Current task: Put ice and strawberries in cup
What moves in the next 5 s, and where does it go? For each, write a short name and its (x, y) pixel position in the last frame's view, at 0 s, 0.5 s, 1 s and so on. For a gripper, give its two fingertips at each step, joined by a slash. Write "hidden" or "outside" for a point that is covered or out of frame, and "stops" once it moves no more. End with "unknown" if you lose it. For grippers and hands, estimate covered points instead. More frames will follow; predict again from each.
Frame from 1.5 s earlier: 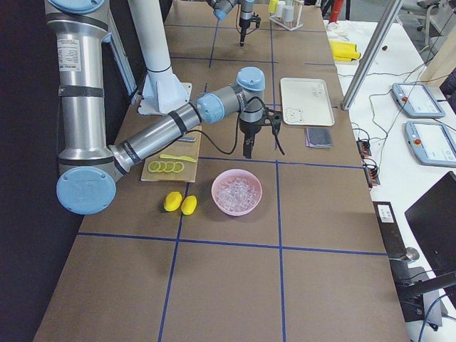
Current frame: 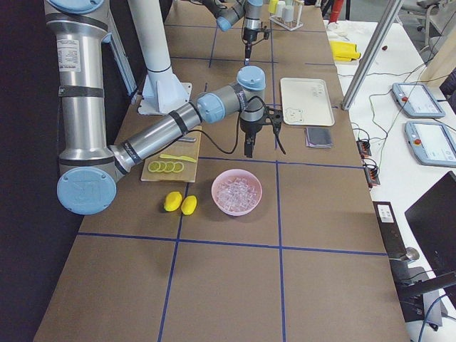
right gripper: (249, 157)/(249, 155) (249, 156)/(249, 154) (249, 156)/(249, 154) (249, 157)/(249, 154) (253, 163)/(253, 161) (261, 181)/(261, 179) (265, 199)/(265, 197) (267, 212)/(267, 210) (265, 215)/(265, 212) (263, 217)/(263, 215) (261, 220)/(261, 217)
left gripper: (247, 62)/(247, 61) (244, 71)/(244, 70) (244, 71)/(244, 70) (245, 71)/(245, 69) (248, 66)/(248, 64) (253, 56)/(253, 55) outside outside outside outside outside

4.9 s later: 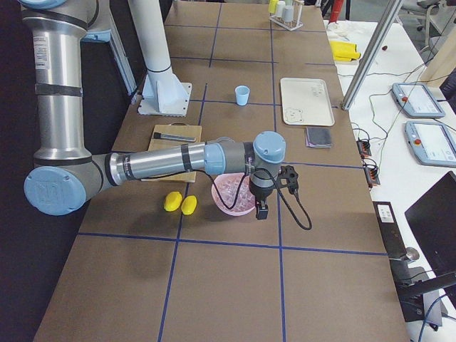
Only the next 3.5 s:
right gripper: (261, 219)/(261, 217) (261, 220)/(261, 218) (261, 220)/(261, 218) (262, 221)/(262, 218) (263, 221)/(263, 219) (261, 227)/(261, 225) (258, 233)/(258, 231) (256, 237)/(256, 235)

